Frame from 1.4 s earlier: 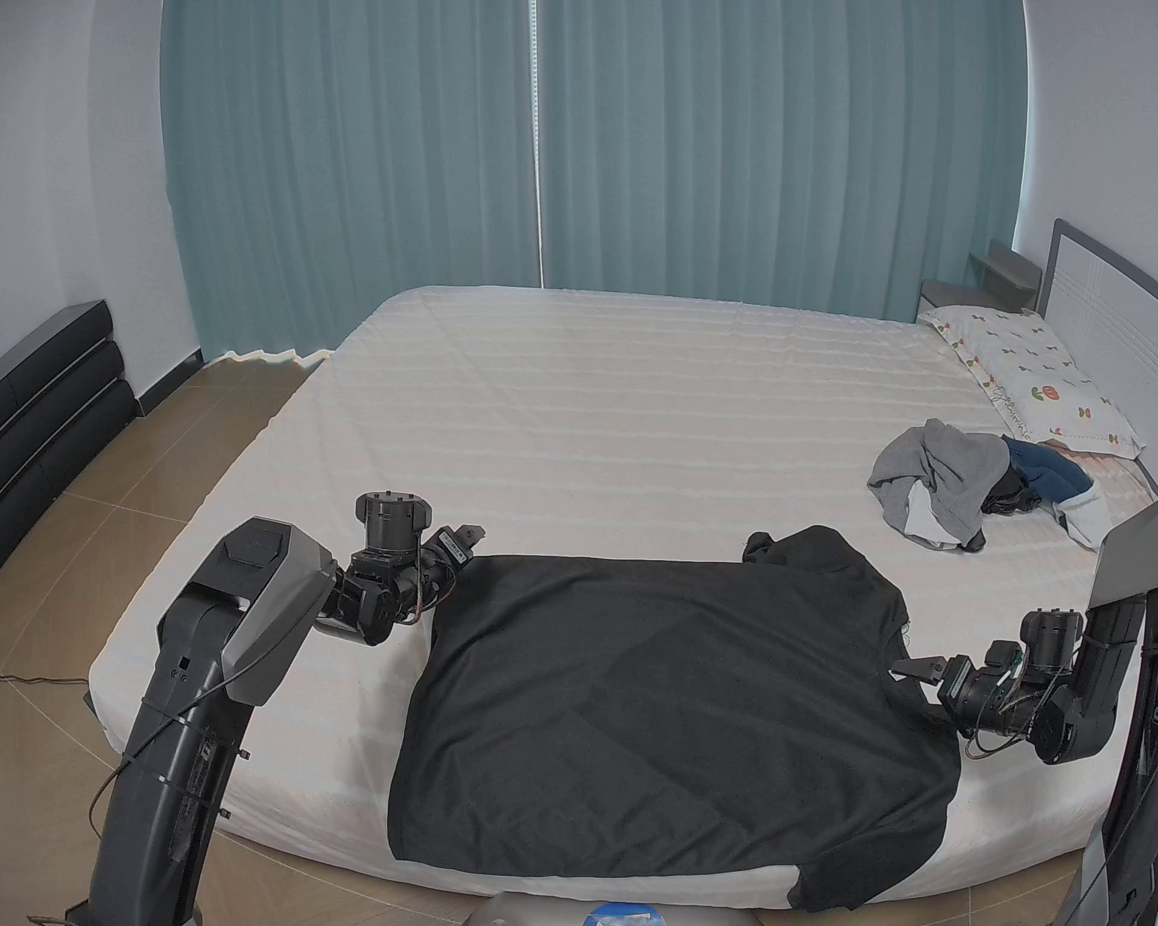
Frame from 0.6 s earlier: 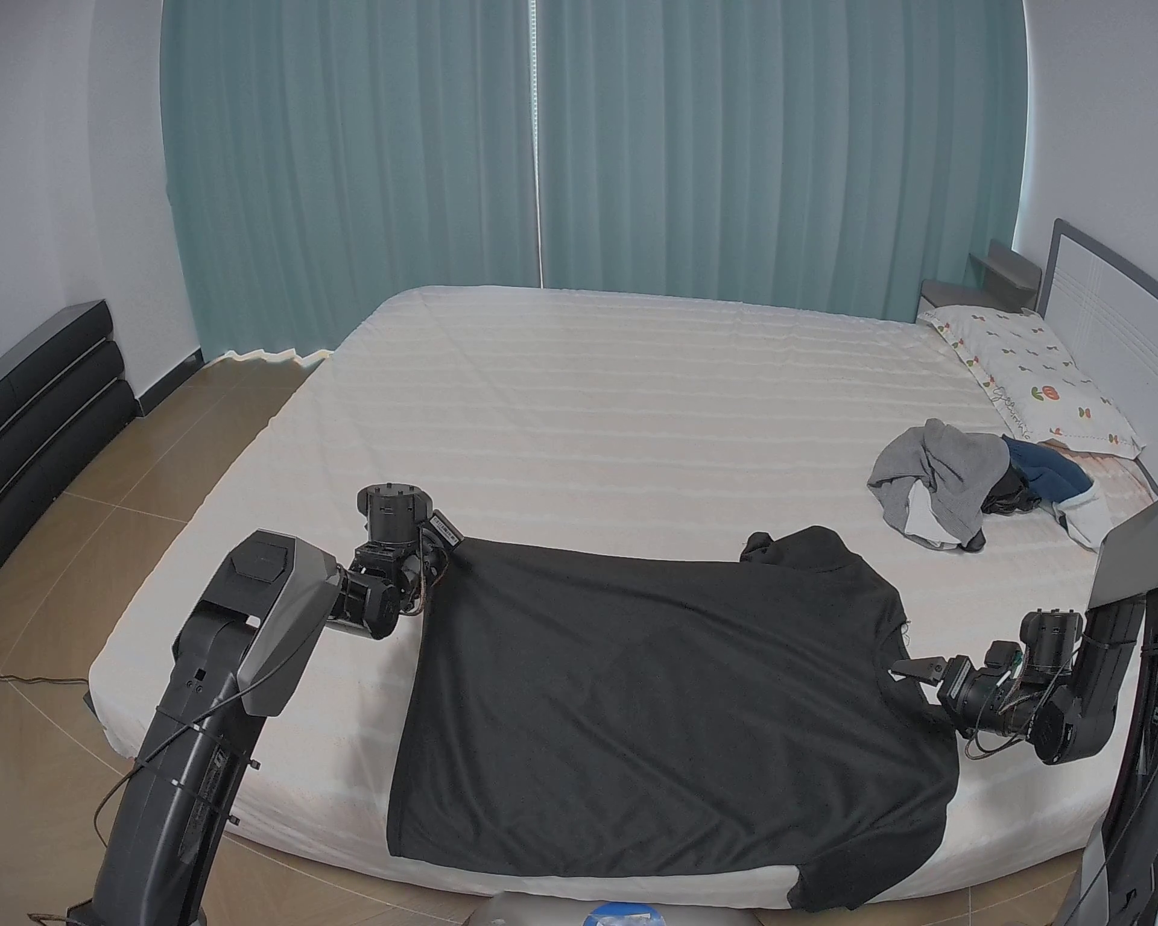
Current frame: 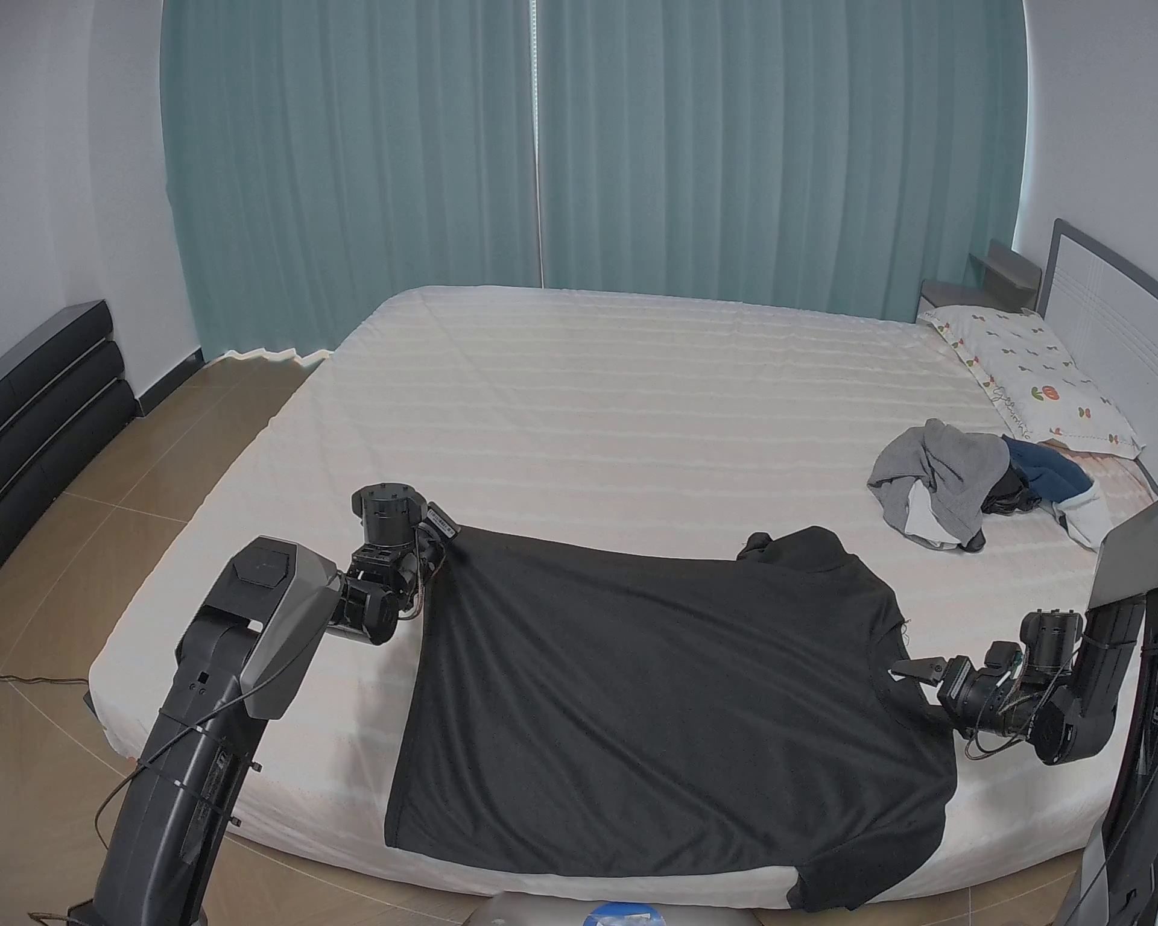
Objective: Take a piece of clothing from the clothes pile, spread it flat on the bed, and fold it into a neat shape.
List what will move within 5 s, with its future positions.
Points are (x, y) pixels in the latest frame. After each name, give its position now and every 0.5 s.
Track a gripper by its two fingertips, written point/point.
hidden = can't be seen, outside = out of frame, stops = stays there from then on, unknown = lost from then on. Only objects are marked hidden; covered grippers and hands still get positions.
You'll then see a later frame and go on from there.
black T-shirt: (673, 705) (673, 707) (673, 708) (673, 707) (673, 700) (670, 665) (665, 654) (657, 651) stops
robot's left gripper: (430, 523)/(433, 521) (426, 517)/(428, 515) (409, 551)/(451, 509) (396, 570)/(442, 522) (400, 650)/(453, 595) (403, 719)/(455, 660) (415, 735)/(469, 677) (375, 725)/(443, 696) (345, 732)/(414, 721) (366, 737)/(435, 737) (376, 734)/(445, 736)
robot's right gripper: (899, 661)/(927, 701) (899, 661)/(927, 700) (899, 661)/(927, 701) (899, 662)/(927, 701) (899, 661)/(928, 701) (899, 661)/(928, 700) (899, 663)/(928, 702) (892, 661)/(922, 700) (879, 684)/(910, 720) (875, 707)/(906, 743) (873, 709)/(906, 745)

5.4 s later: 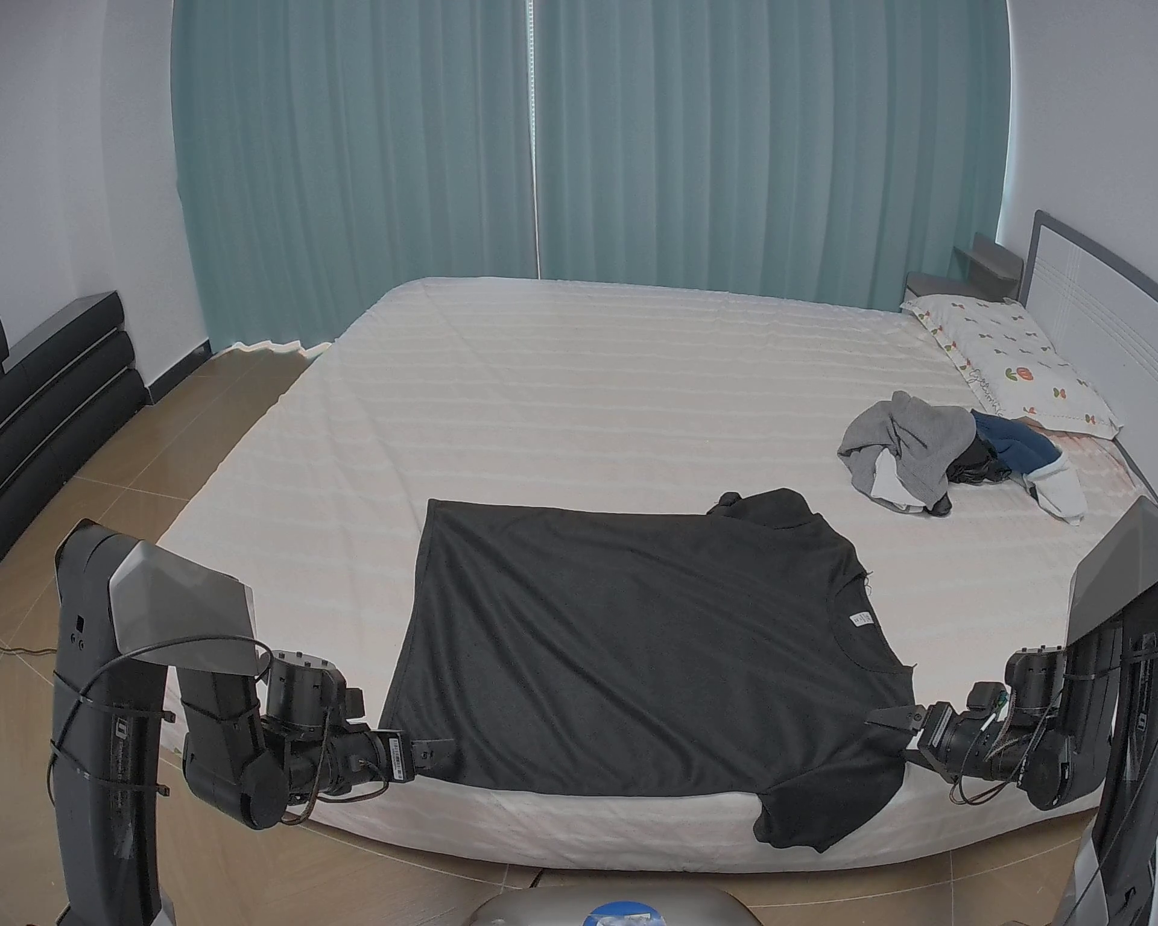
robot's left gripper: (382, 741)/(451, 744) (394, 752)/(399, 753) (393, 744)/(397, 743) stops
robot's right gripper: (873, 711)/(905, 746) (873, 711)/(905, 746) (869, 696)/(906, 729) (876, 679)/(916, 710) (875, 699)/(919, 723) (898, 651)/(901, 652) (889, 619)/(891, 621) (872, 627)/(905, 661) (874, 705)/(913, 719) (861, 731)/(903, 738) (858, 735)/(902, 740)

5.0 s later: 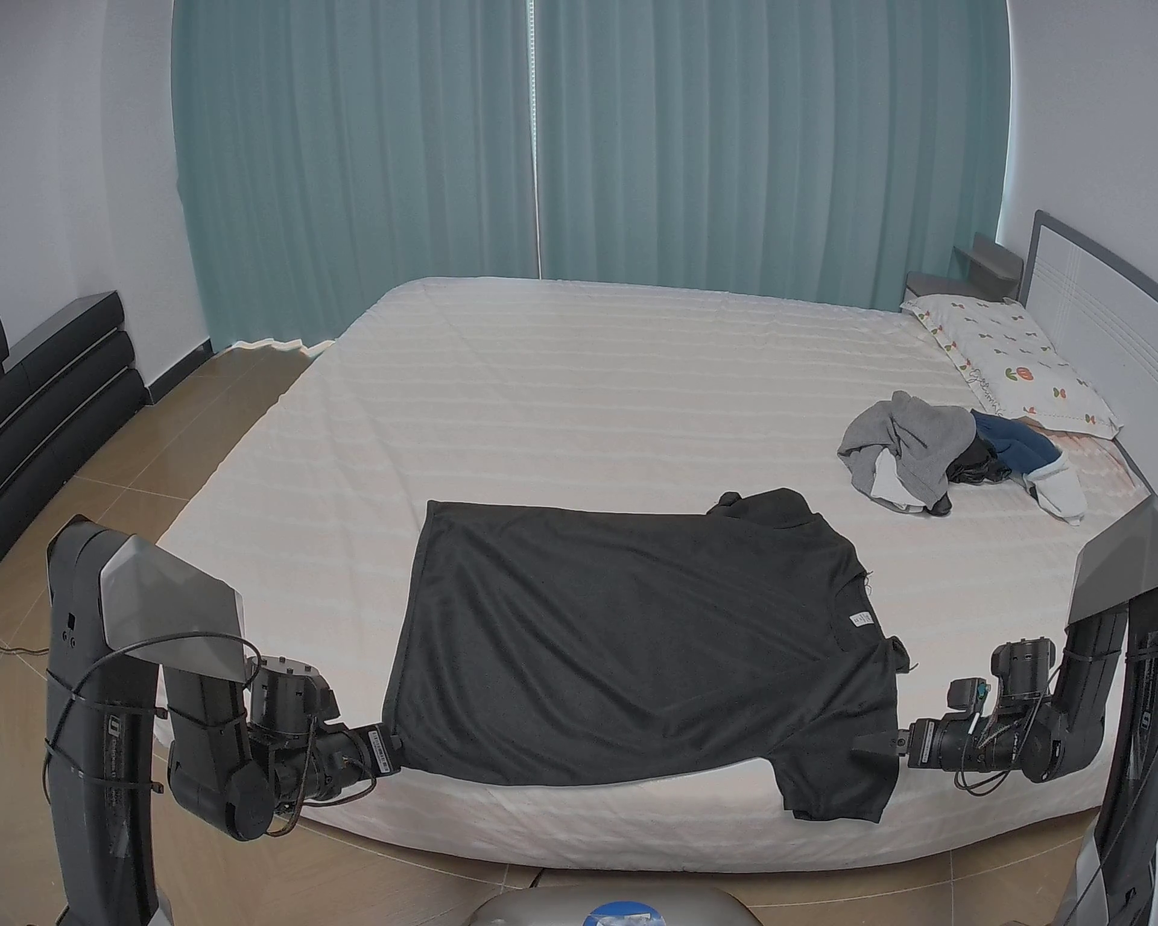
black T-shirt: (653, 642) (653, 642) (653, 642) (653, 644) (651, 651) (651, 661) (651, 675) (650, 685) (647, 697) (646, 687) (647, 666)
robot's left gripper: (393, 742)/(397, 741) (392, 743)/(396, 742) (394, 734)/(398, 733) (381, 735)/(384, 734) (350, 745)/(353, 744) (337, 753)/(341, 752) (333, 785)/(337, 785) (331, 800)/(335, 800) (323, 831)/(327, 831) (327, 796)/(331, 797) (333, 726)/(337, 725)
robot's right gripper: (858, 735)/(902, 740) (881, 740)/(884, 741) (891, 730)/(893, 731) (909, 752)/(911, 752) (912, 777)/(915, 778) (914, 823)/(916, 823) (927, 829)/(930, 829) (935, 836)/(938, 836) (940, 840)/(943, 840) (947, 804)/(950, 804) (947, 721)/(950, 721)

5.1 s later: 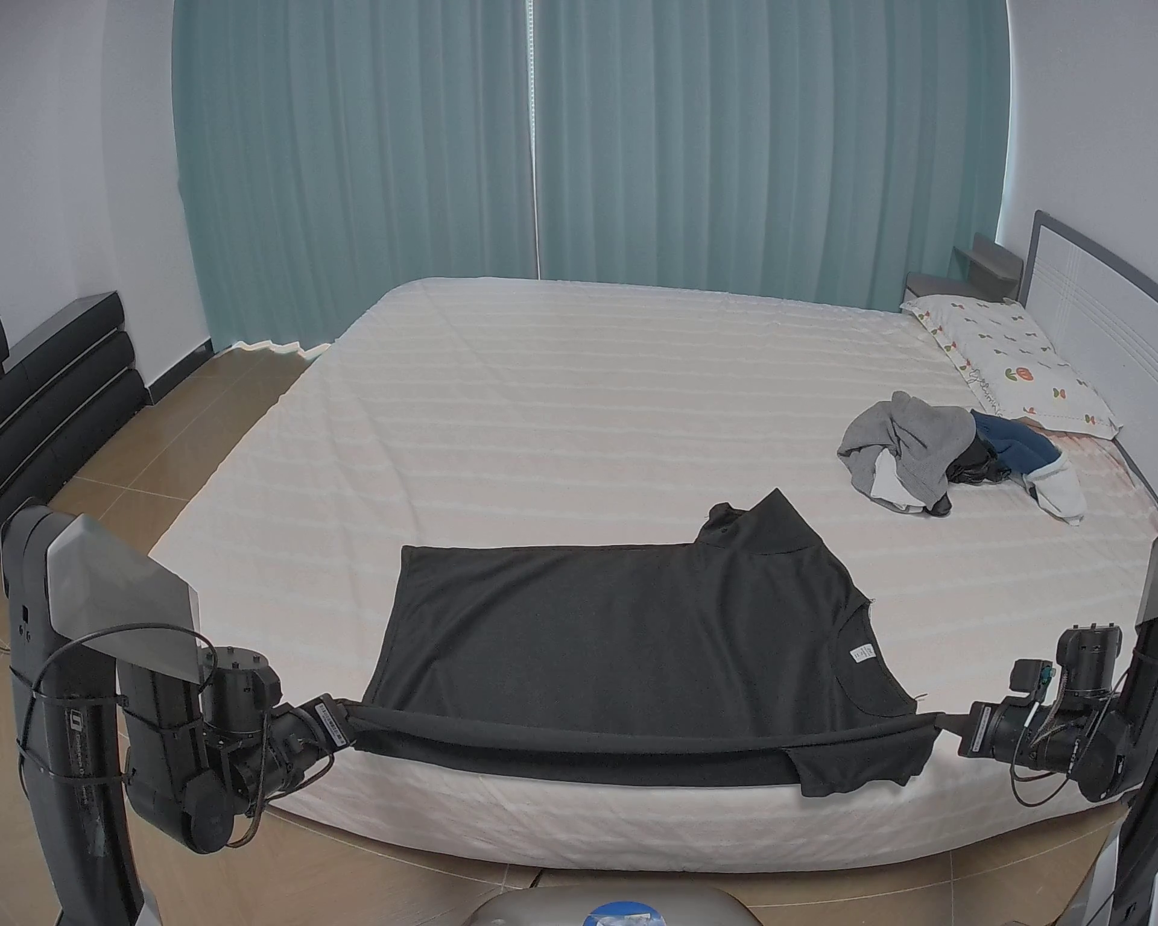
black T-shirt: (648, 662) (648, 659) (648, 657) (648, 655) (648, 655) (648, 655) (648, 659) (648, 680) stops
robot's left gripper: (336, 712)/(339, 710) (345, 682)/(348, 680) (354, 670)/(357, 668) (357, 663)/(360, 661) (366, 662)/(374, 658) (346, 683)/(399, 646) (322, 678)/(364, 625) (358, 702)/(401, 651) (405, 745)/(458, 701) (407, 735)/(466, 691) (378, 678)/(422, 618)
robot's right gripper: (942, 712)/(945, 713) (918, 693)/(921, 693) (907, 669)/(909, 670) (898, 661)/(901, 662) (889, 663)/(894, 666) (867, 653)/(904, 683) (883, 631)/(905, 677) (880, 635)/(904, 678) stops

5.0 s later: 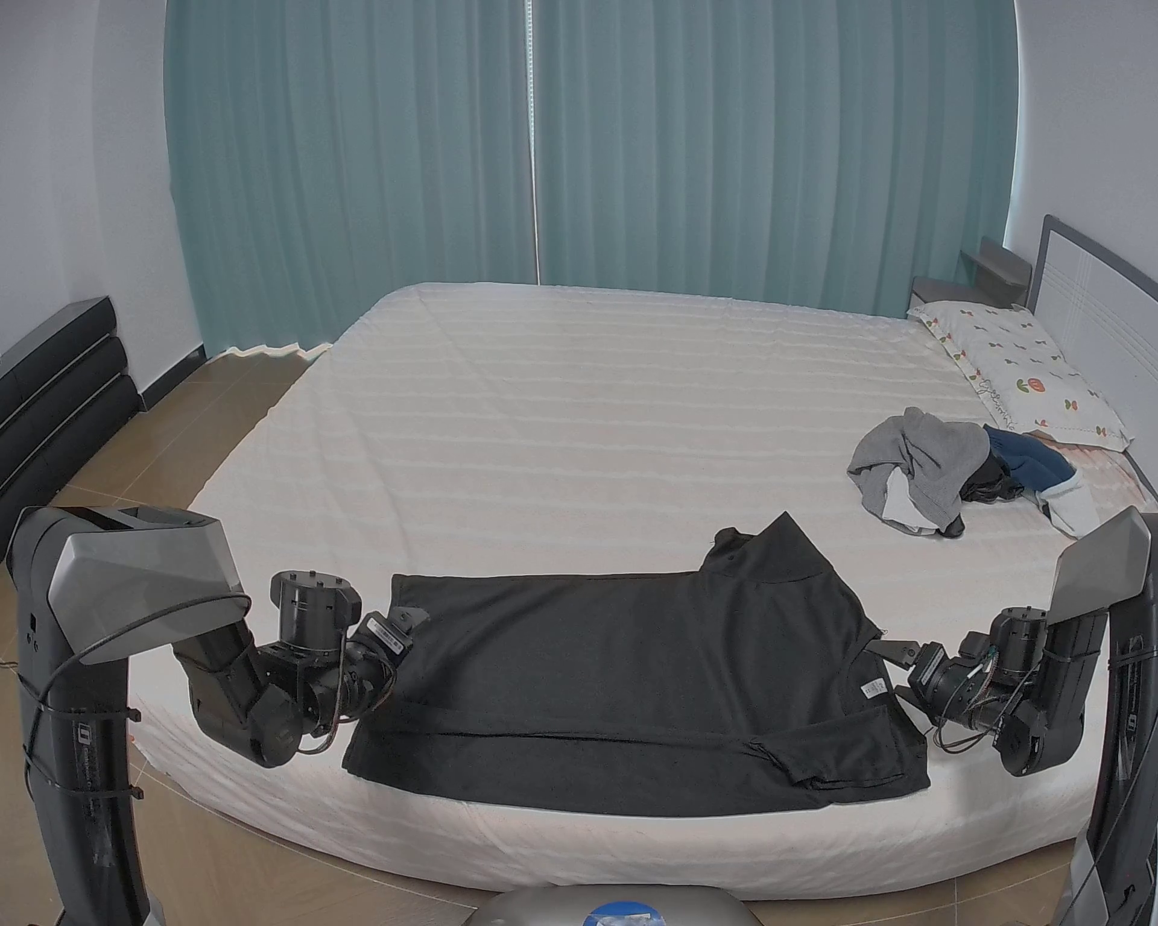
robot's left gripper: (378, 678)/(422, 618) (364, 691)/(407, 633) (373, 729)/(434, 688) (384, 724)/(449, 688) (365, 657)/(404, 597) (352, 664)/(400, 614) (359, 689)/(415, 653) (377, 677)/(381, 675) (366, 676)/(369, 674) stops
robot's right gripper: (874, 639)/(900, 681) (872, 643)/(900, 684) (872, 644)/(899, 685) (872, 643)/(900, 684) (872, 643)/(900, 683) (872, 644)/(899, 684) (871, 644)/(899, 684) (870, 645)/(898, 685) (870, 647)/(901, 684) (861, 672)/(900, 692) (848, 692)/(884, 706)

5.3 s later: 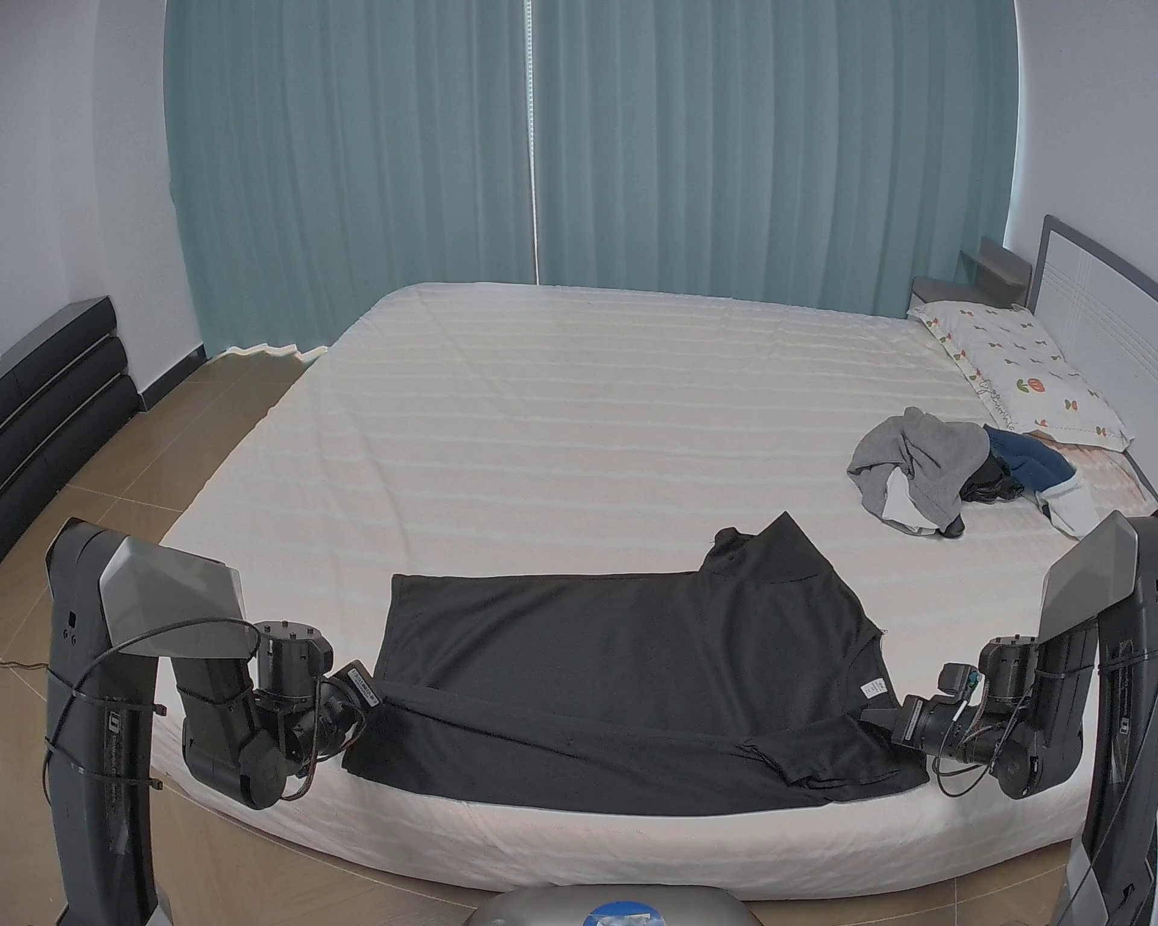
black T-shirt: (648, 689) (648, 686) (648, 683) (648, 682) (648, 687) (648, 693) (648, 699) (649, 714) (631, 719) stops
robot's left gripper: (362, 685)/(365, 682) (361, 685)/(364, 683) (359, 683)/(362, 681) (360, 681)/(363, 679) (363, 681)/(366, 679) (337, 702)/(394, 664) (329, 702)/(381, 657) (332, 702)/(383, 658) (335, 702)/(388, 658) (311, 650)/(363, 605) (327, 603)/(378, 560)
robot's right gripper: (867, 707)/(870, 707) (878, 675)/(880, 676) (888, 649)/(890, 650) (883, 658)/(885, 659) (882, 660)/(884, 661) (864, 647)/(895, 682) (881, 612)/(899, 661) (880, 615)/(899, 662) stops

